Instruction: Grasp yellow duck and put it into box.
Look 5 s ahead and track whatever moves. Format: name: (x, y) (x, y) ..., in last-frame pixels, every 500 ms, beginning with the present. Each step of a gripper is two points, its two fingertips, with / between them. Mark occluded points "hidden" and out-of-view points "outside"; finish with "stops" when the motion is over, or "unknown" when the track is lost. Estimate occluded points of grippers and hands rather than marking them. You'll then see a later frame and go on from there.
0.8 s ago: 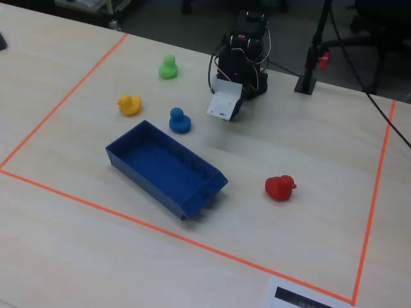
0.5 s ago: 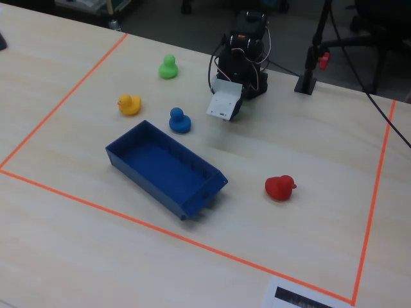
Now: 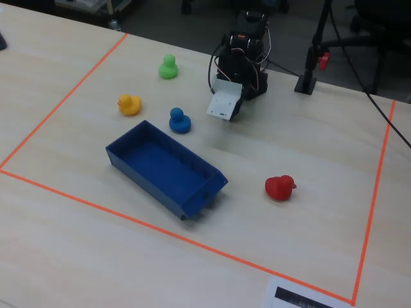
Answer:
gripper: (226, 121)/(226, 121) (226, 121)/(226, 121) (226, 121)/(226, 121) (226, 121)/(226, 121) (224, 123)/(224, 123) (190, 99)/(195, 100) (125, 73)/(125, 82) (126, 76)/(120, 91) (134, 90)/(129, 106) (128, 97)/(123, 115) (125, 102)/(121, 120)

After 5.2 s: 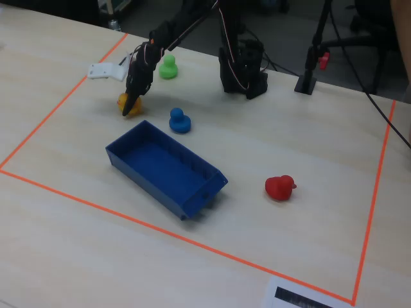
yellow rubber duck: (130, 105) (119, 91) (144, 87) (167, 129) (169, 151) (161, 156) (149, 165) (157, 162) stops
gripper: (124, 104)/(122, 116) (115, 98)/(115, 99) (134, 93)/(134, 95) (167, 137)/(169, 138) (161, 160)/(163, 162) (154, 160)/(163, 169) (146, 149)/(155, 158) (184, 108)/(184, 108) (217, 113)/(217, 113) (222, 117)/(222, 117) (219, 118)/(219, 118)

